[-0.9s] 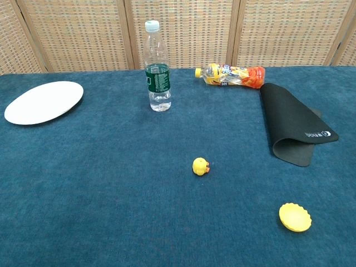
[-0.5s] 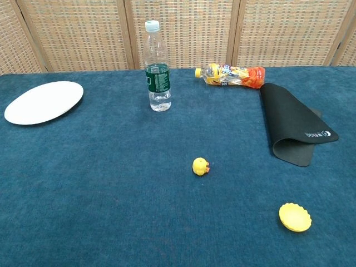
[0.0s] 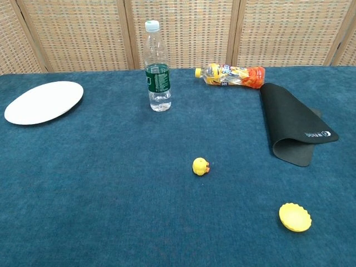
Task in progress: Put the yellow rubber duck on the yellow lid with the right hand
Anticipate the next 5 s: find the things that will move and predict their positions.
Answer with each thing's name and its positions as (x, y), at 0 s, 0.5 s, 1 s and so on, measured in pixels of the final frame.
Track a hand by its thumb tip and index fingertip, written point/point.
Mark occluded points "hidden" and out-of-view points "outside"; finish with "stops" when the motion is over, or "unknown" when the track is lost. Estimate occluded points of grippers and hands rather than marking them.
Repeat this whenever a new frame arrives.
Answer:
yellow rubber duck: (200, 166) (200, 166) (200, 166) (200, 166) (200, 166) (200, 166) (200, 166) (200, 166) (200, 171) (198, 161) (228, 154)
five-fingered robot hand: outside outside (341, 100)/(326, 66) (267, 139)/(252, 107) (222, 166)/(209, 137) (207, 175)/(197, 149) (199, 176)/(191, 153) (200, 176)/(195, 156) (201, 180)/(197, 161) (200, 170)/(195, 151) (230, 163)/(225, 143)

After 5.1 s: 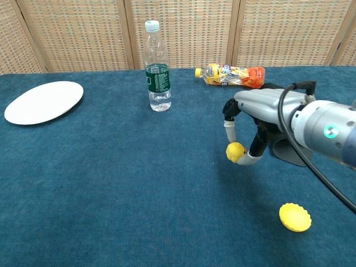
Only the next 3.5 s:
yellow rubber duck: (236, 152) (265, 181) (289, 197) (292, 205) (292, 209) (294, 216) stops
five-fingered robot hand: (238, 162)/(233, 141) (270, 193)/(261, 169) (295, 210)/(284, 185) (299, 218)/(288, 192) (298, 221)/(287, 196) (305, 222)/(281, 184) (320, 204)/(289, 154) outside

